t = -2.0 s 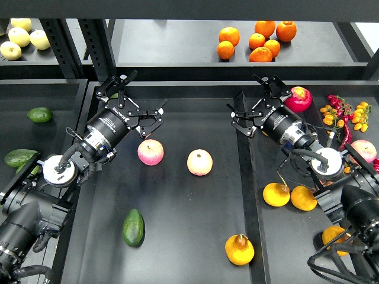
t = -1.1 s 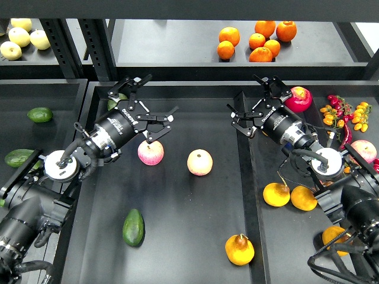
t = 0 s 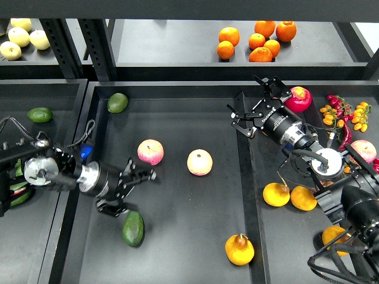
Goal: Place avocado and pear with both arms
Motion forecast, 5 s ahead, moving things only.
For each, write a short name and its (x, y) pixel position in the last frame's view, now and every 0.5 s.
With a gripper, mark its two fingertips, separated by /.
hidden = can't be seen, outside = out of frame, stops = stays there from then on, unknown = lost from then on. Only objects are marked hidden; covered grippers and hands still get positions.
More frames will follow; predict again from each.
dark green avocado: (133, 227) (133, 227) (133, 227) (133, 227) (133, 227) (133, 227) (129, 224) (119, 198) (75, 181) (29, 174) (3, 179)
left gripper: (159, 179)/(136, 208) (138, 203)/(109, 219) (136, 214)/(107, 227) (140, 220)/(110, 232) (143, 225)/(113, 236) (144, 228)/(115, 238) (140, 228)/(119, 236) (131, 201)/(110, 209) (89, 182)/(65, 192) (43, 172)/(20, 185) (15, 175)/(0, 187)

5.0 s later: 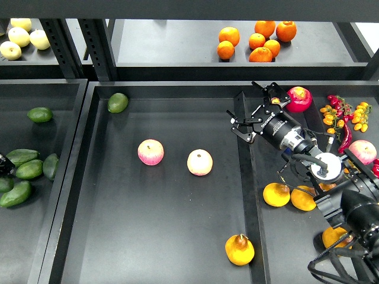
dark green avocado: (3, 179) hidden (1, 212) (1, 213) (1, 229) (1, 240) (1, 240) (1, 240) hidden hidden hidden
left gripper: (15, 175)/(0, 187) (2, 193)/(0, 204) (7, 205)/(0, 217) (9, 207)/(0, 219) (28, 184)/(12, 213) (55, 147)/(48, 184) (92, 109)/(100, 142) (124, 89)/(145, 120) (132, 95)/(156, 124) (119, 93)/(147, 118) (116, 94)/(145, 118)
right gripper: (252, 82)/(226, 110) (252, 82)/(226, 111) (250, 80)/(226, 109) (250, 80)/(226, 109) (249, 81)/(225, 110) (249, 82)/(224, 111) (249, 82)/(223, 111) (248, 81)/(223, 110) (244, 85)/(221, 116) (220, 100)/(207, 136) (196, 114)/(193, 152)

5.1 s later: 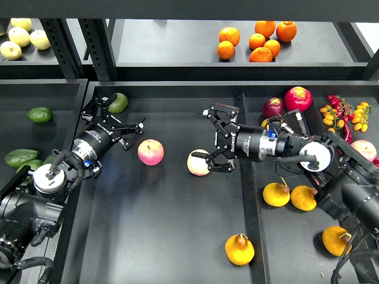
right gripper: (193, 115)/(191, 154) (206, 120)/(211, 157) (217, 124)/(227, 159) (235, 160)/(252, 189) (241, 197)/(265, 222) (242, 221)/(268, 245) (240, 235)/(267, 258) (237, 234)/(263, 257) (233, 234)/(260, 257) (232, 235)/(257, 256) (230, 238)/(250, 253)

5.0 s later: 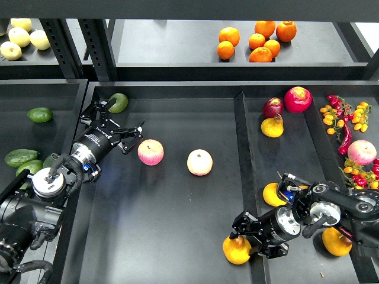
yellow pear: (237, 249) (237, 249) (226, 235) (238, 195) (283, 189) (298, 216) (300, 233) (302, 248) (298, 244) stops
left gripper: (115, 98)/(144, 121) (115, 100)/(144, 123) (115, 103)/(143, 125) (115, 104)/(143, 126) (115, 104)/(143, 126) (115, 104)/(143, 127) (115, 104)/(143, 127) (115, 104)/(143, 127) (114, 104)/(143, 127) (113, 106)/(142, 128) (113, 102)/(142, 125)
right gripper: (230, 238)/(249, 253) (231, 239)/(244, 249) (226, 226)/(236, 236) (242, 186)/(250, 197) (287, 180)/(295, 191) (301, 206)/(308, 218) (302, 223)/(311, 235) (303, 237)/(312, 250) (298, 218)/(312, 244) (309, 179)/(319, 213) (300, 144)/(297, 177)

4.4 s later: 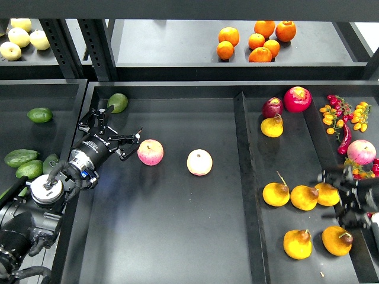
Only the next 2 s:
left gripper: (113, 106)/(142, 128) (113, 103)/(142, 125) (113, 99)/(143, 121) (113, 97)/(142, 119) (111, 92)/(141, 115)
right gripper: (310, 183)/(322, 217) (301, 148)/(300, 181) (293, 114)/(278, 146) (278, 96)/(255, 127) (255, 105)/(229, 131)

